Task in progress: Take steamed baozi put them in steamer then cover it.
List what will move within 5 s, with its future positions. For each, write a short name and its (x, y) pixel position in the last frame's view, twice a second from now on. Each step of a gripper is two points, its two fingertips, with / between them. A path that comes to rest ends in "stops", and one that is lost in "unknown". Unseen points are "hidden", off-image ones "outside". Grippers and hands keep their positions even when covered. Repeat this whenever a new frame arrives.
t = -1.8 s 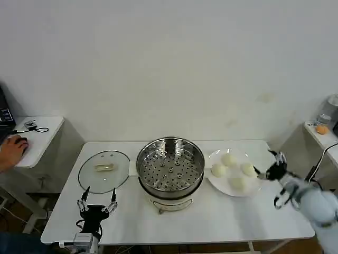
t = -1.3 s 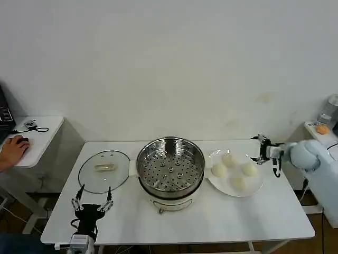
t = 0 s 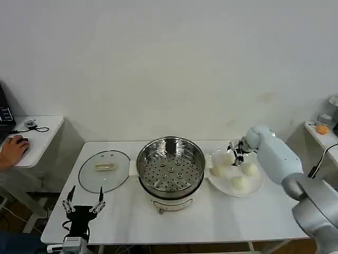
white baozi: (229, 160) (229, 159) (230, 151) (221, 133) (198, 132) (177, 149) (168, 153) stops
robot's left gripper: (78, 184)/(102, 185) (78, 183)/(101, 184) (78, 184)/(102, 185) (80, 183)/(104, 184) (76, 183)/(101, 183) (72, 182)/(97, 182) (71, 183)/(96, 182) (71, 183)/(96, 183) (76, 181)/(101, 181) (83, 178)/(106, 180) (78, 177)/(102, 179)
robot's right gripper: (231, 166)/(227, 154) (230, 165)/(228, 157) (233, 154)/(230, 144) (217, 133)/(214, 122) (188, 139)/(182, 129) (177, 160)/(167, 153) (171, 159)/(161, 155) (175, 156)/(160, 150) (187, 144)/(174, 133) (227, 154)/(219, 139) (227, 169)/(221, 154)

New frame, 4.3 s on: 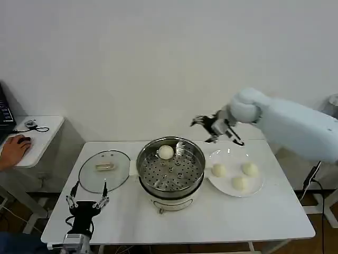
white baozi: (219, 170) (219, 170) (219, 170) (219, 169) (219, 168) (219, 170) (219, 169) (222, 164) (216, 145) (186, 133) (158, 152)
robot's left gripper: (82, 179)/(106, 180) (80, 177)/(104, 179) (76, 178)/(100, 179) (74, 178)/(99, 180) (75, 178)/(99, 179) (76, 178)/(101, 179) (76, 178)/(100, 179) (76, 177)/(101, 178) (77, 176)/(102, 178) (76, 176)/(100, 178) (72, 175)/(97, 176)
robot's right gripper: (216, 147)/(206, 133) (229, 163)/(222, 148) (225, 178)/(220, 163) (221, 180)/(218, 166) (220, 178)/(218, 164) (221, 179)/(219, 165) (221, 177)/(219, 167) (223, 172)/(222, 162) (215, 147)/(214, 135) (178, 145)/(178, 132) (156, 165)/(156, 153)

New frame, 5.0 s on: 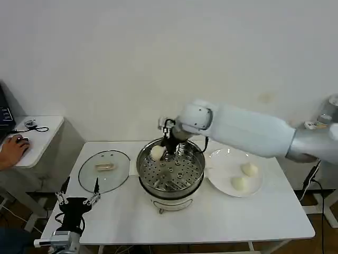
white baozi: (158, 152) (153, 164) (153, 165) (154, 167) stops
white baozi: (240, 183) (240, 183) (240, 183) (240, 183) (240, 183) (240, 183) (240, 183) (240, 183) (241, 182) (240, 168) (221, 159)
robot's left gripper: (72, 175)/(97, 176) (73, 175)/(97, 176) (73, 174)/(98, 175) (76, 174)/(100, 175) (75, 171)/(100, 173) (73, 172)/(97, 173) (70, 176)/(93, 176) (69, 176)/(92, 176) (68, 176)/(92, 176) (67, 174)/(90, 174) (66, 174)/(89, 174)
robot's right gripper: (156, 165)/(156, 153) (153, 175)/(154, 159) (153, 174)/(154, 157) (177, 160)/(176, 142) (226, 164)/(222, 146) (247, 183)/(242, 167) (247, 192)/(241, 177) (242, 192)/(237, 178) (242, 190)/(239, 179) (242, 176)/(239, 164) (220, 147)/(216, 135)

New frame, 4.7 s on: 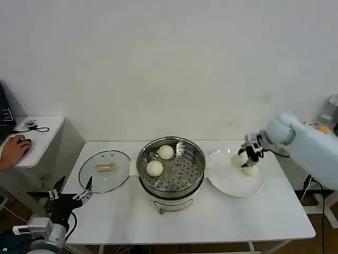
white baozi: (239, 161) (209, 158) (179, 156) (172, 172) (172, 179) (173, 182) stops
robot's left gripper: (67, 174)/(91, 174) (63, 175)/(87, 175) (56, 177)/(81, 176) (52, 176)/(77, 175) (52, 176)/(77, 174) (52, 175)/(77, 173) (57, 171)/(82, 171) (66, 171)/(90, 171) (65, 173)/(90, 173) stops
robot's right gripper: (237, 164)/(234, 151) (206, 147)/(201, 134) (180, 168)/(171, 157) (177, 181)/(164, 173) (181, 187)/(164, 178) (179, 184)/(162, 174) (192, 160)/(181, 145) (236, 158)/(230, 142) (251, 164)/(247, 149) (253, 171)/(250, 157) (254, 176)/(251, 162)

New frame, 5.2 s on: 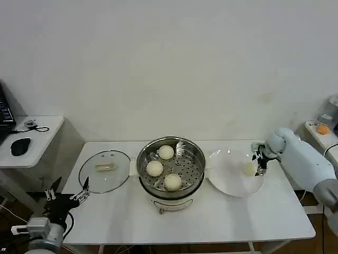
white baozi: (251, 169) (249, 160) (246, 150) (241, 135) (200, 137) (186, 152) (184, 161) (184, 163) stops
robot's left gripper: (63, 174)/(87, 174) (63, 174)/(87, 174) (63, 174)/(87, 174) (66, 173)/(90, 173) (67, 174)/(91, 174) (66, 174)/(90, 173) (65, 173)/(89, 173) (64, 174)/(89, 173) (67, 173)/(90, 172) (71, 173)/(93, 174) (71, 170)/(91, 178)
robot's right gripper: (253, 176)/(251, 162) (251, 176)/(249, 166) (252, 172)/(250, 162) (238, 140)/(237, 129) (195, 144)/(194, 131) (184, 165)/(184, 152) (184, 169)/(184, 155) (184, 167)/(184, 151) (180, 147)/(184, 130) (188, 124)/(202, 110) (248, 141)/(269, 136)

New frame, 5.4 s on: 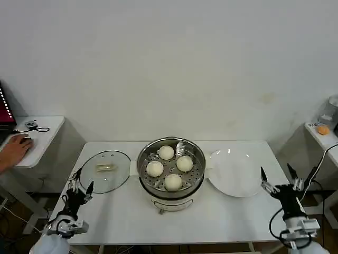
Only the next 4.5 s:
round glass lid: (105, 171) (105, 171) (105, 171) (105, 171) (103, 171) (97, 168) (90, 161) (106, 155) (134, 157) (151, 158)
robot's left gripper: (85, 170)/(96, 181) (100, 163)/(106, 174) (102, 154)/(106, 166) (105, 153)/(106, 158) (105, 157)/(105, 157) (100, 155)/(100, 155) (84, 147)/(84, 147) (106, 138)/(106, 138) (137, 140)/(137, 140) (159, 141)/(159, 141)
robot's right gripper: (265, 165)/(288, 163) (273, 180)/(297, 179) (275, 186)/(298, 186) (276, 190)/(300, 190) (275, 191)/(298, 191) (271, 189)/(294, 189) (266, 189)/(289, 189) (261, 192)/(283, 191) (253, 194)/(275, 192) (248, 196)/(268, 194)

